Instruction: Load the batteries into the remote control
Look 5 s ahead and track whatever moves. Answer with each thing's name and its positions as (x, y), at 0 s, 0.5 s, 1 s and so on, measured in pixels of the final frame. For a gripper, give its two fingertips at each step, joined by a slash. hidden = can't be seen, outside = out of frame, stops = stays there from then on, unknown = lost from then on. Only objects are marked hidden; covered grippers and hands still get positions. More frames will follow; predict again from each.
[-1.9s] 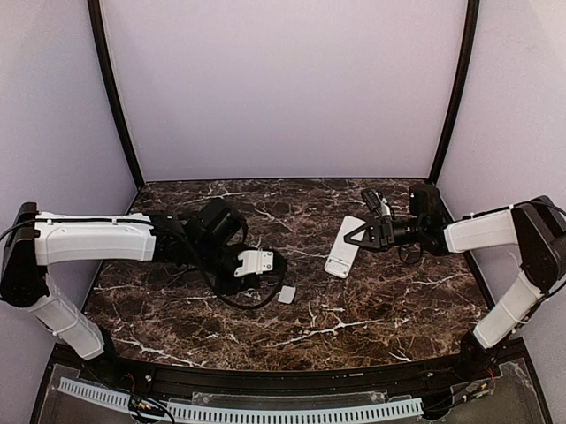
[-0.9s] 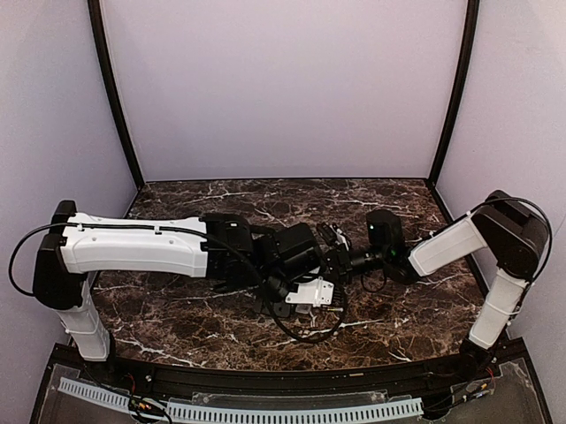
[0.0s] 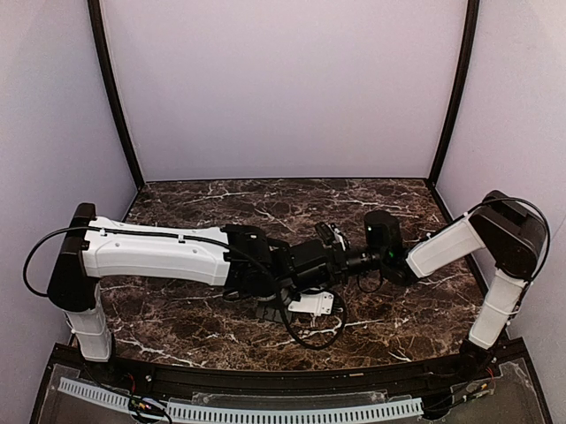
robot's left gripper: (289, 301)/(288, 305) (292, 301)/(290, 308) (294, 295)/(291, 312) (285, 250)/(291, 274) (260, 267)/(271, 275) (275, 273)/(281, 277) (274, 279)/(279, 282) (275, 283)/(280, 285) (279, 287)/(279, 288) (282, 289)/(283, 289) (289, 305)/(290, 306)
robot's right gripper: (300, 273)/(300, 275) (298, 273)/(299, 275) (298, 272)/(298, 274) (303, 268)/(304, 270) (301, 263)/(302, 265) (298, 262)/(299, 264) (298, 262)/(299, 264) (298, 262)/(299, 264) (298, 262)/(299, 264) (299, 265)/(300, 268) (299, 261)/(300, 263)

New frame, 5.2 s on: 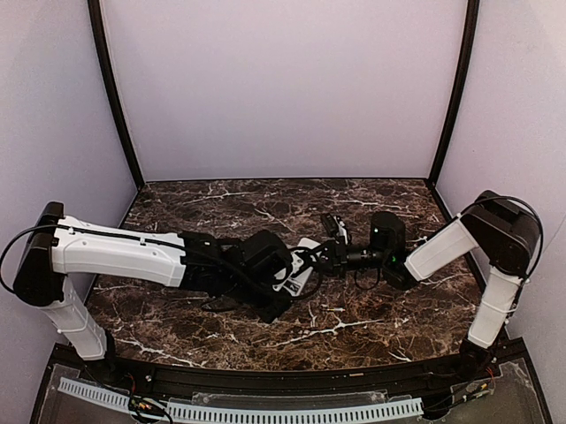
white remote control: (301, 267) (301, 262) (302, 258) (302, 255) stops
small black battery: (291, 286) (290, 282) (290, 278) (290, 276) (290, 276) (290, 276) (290, 276) hidden hidden (290, 275) (290, 275)
robot's left gripper: (284, 303)/(289, 307) (261, 264)/(278, 278) (257, 266)/(284, 272) (265, 275)/(289, 273) (269, 271)/(291, 268) (274, 273)/(291, 270) (275, 274)/(292, 270) (280, 277)/(293, 273) (281, 277)/(292, 272) (269, 272)/(286, 265) (268, 270)/(286, 263)
robot's right gripper: (299, 260)/(300, 262) (301, 256)/(301, 257) (301, 250)/(302, 251) stops

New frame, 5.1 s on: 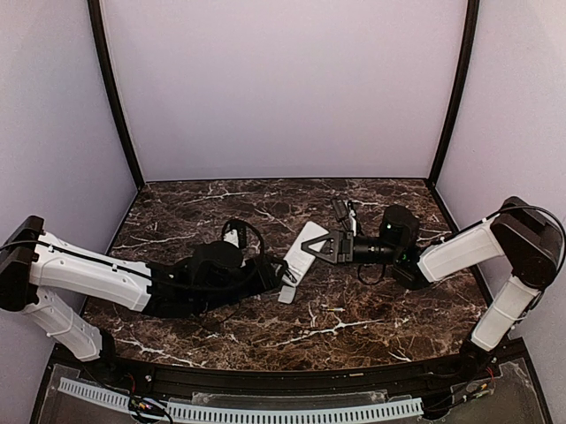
white remote control: (303, 254) (303, 254) (303, 254) (303, 254) (304, 255) (305, 256) (306, 257) (310, 256) (333, 254) (369, 244) (393, 250)
small black battery: (290, 276) (290, 276) (290, 276) (290, 277) (290, 277) (293, 281) (294, 283) (298, 282) (319, 277) (354, 263) (379, 269)
robot's left gripper: (268, 270)/(285, 263) (276, 271)/(286, 265) (278, 271)/(284, 267) (272, 275)/(285, 267) (262, 247)/(282, 245) (282, 268)/(299, 275) (288, 273)/(297, 276) (291, 276)/(296, 278) (289, 269)/(306, 280) (317, 265)/(326, 284) (339, 298)/(341, 312)
robot's right gripper: (302, 247)/(303, 248) (303, 246)/(303, 247) (303, 247)/(304, 248) (303, 247)/(304, 247) (304, 247)/(304, 248) (304, 250)/(304, 251) (304, 249)/(304, 250) (306, 249)/(306, 249) (324, 245)/(324, 246) (371, 237)/(371, 238) (395, 243)/(395, 245)

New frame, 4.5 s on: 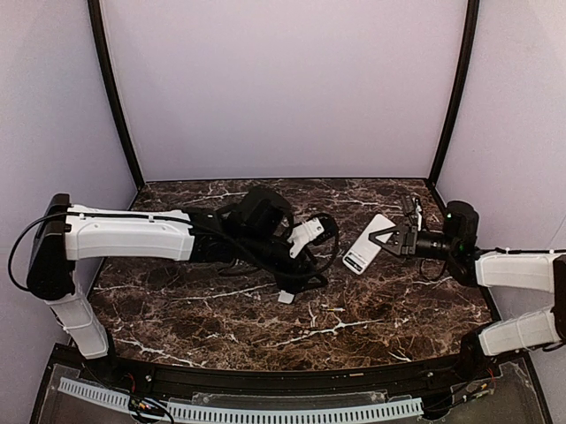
white remote control: (369, 244) (393, 250) (395, 253) (393, 256) (376, 267) (340, 282) (318, 289) (317, 289) stops
small black battery: (354, 263) (379, 269) (381, 270) (379, 275) (365, 288) (334, 306) (313, 312) (312, 313) (312, 314) hidden (309, 310)
robot's left gripper: (317, 265)/(326, 284) (339, 298)/(341, 312) (340, 307)/(341, 317) (338, 311)/(338, 314) (306, 310)/(306, 313) (312, 294)/(312, 298) (324, 307)/(324, 311) (323, 307)/(323, 311) (321, 306)/(321, 310) (318, 304)/(317, 317) (311, 277)/(315, 319)
robot's right gripper: (371, 237)/(371, 238) (395, 243)/(395, 245) (397, 245)/(397, 247) (396, 248)/(397, 250) (377, 261)/(377, 263) (338, 275)/(338, 277) (317, 282)/(318, 284) stops

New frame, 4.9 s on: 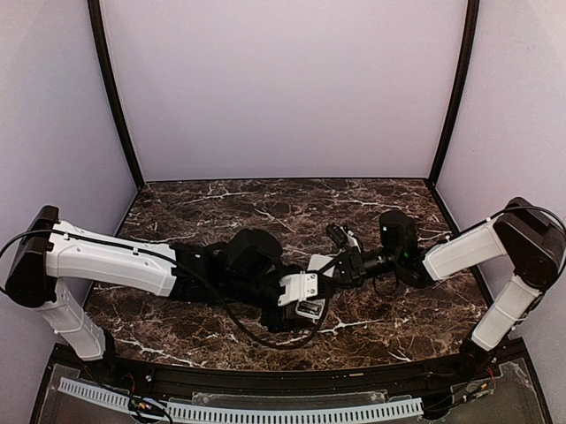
robot's left gripper: (314, 289)/(314, 325) (277, 261)/(300, 287) (291, 290)/(311, 301) (302, 298)/(320, 309) (304, 297)/(321, 307) (305, 297)/(320, 305) (304, 297)/(319, 307) (305, 297)/(317, 303) (305, 296)/(316, 300) (304, 293)/(314, 296) (299, 293)/(306, 295)
robot's right gripper: (314, 279)/(314, 281) (313, 279)/(313, 281) (313, 277)/(313, 279) (312, 277)/(312, 278) (312, 276)/(312, 278) (312, 276)/(313, 278) (312, 276)/(312, 278) (312, 273)/(312, 274) stops

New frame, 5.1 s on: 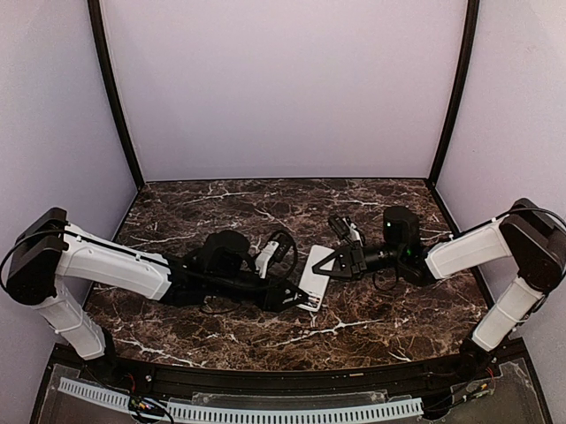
white remote control: (316, 278) (316, 278) (318, 276) (326, 276) (328, 275) (334, 272) (334, 281) (334, 305) (330, 310) stops
robot's left gripper: (296, 292)/(306, 296) (308, 291)/(318, 296) (307, 290)/(315, 295) (288, 280)/(306, 294) (309, 269)/(336, 290) (316, 281)/(336, 297) (312, 288)/(324, 304) (315, 305)/(318, 325) (313, 308)/(314, 326) (314, 304)/(314, 326) (304, 297)/(307, 320)
robot's right gripper: (313, 270)/(314, 272) (313, 270)/(313, 272) (315, 267)/(315, 268) (325, 268)/(326, 269) (327, 268)/(328, 269) (329, 266)/(330, 268) (342, 266)/(346, 273) (364, 272)/(368, 280) (366, 291)/(371, 298) (365, 297)/(369, 303) (362, 301)/(366, 306)

